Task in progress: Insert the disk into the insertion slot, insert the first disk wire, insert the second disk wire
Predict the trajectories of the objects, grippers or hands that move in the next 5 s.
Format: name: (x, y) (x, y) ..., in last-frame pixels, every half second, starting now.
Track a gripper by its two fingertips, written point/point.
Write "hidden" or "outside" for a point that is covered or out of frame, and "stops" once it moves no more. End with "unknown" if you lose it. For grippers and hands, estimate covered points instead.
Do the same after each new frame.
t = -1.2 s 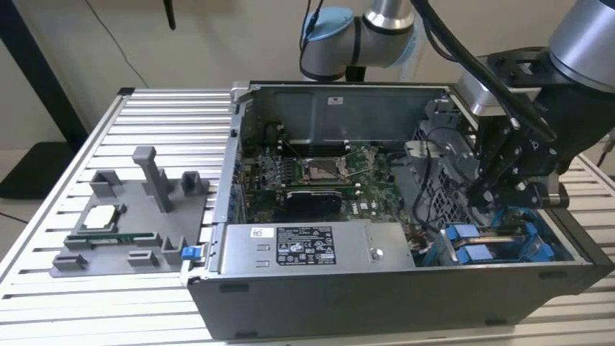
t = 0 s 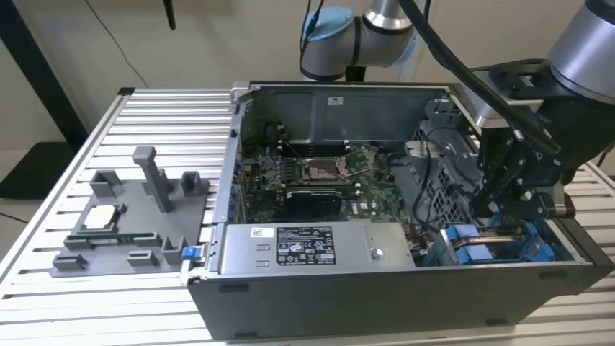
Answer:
gripper: (483, 210)/(483, 210) (487, 211)/(487, 211) (490, 214)/(490, 214) (492, 219)/(492, 219) (497, 220)/(497, 220) (503, 221)/(503, 221) (502, 221)/(502, 221) (501, 221)/(501, 221) stops

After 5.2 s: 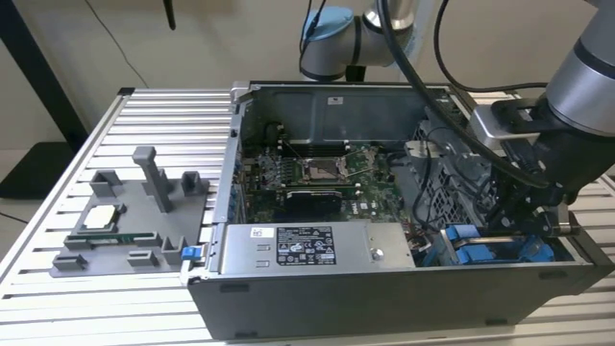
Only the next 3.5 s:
gripper: (496, 225)/(496, 225) (495, 226)/(495, 226) (491, 186)/(521, 247) (498, 175)/(530, 236) (503, 166)/(538, 228) (507, 159)/(543, 222) stops

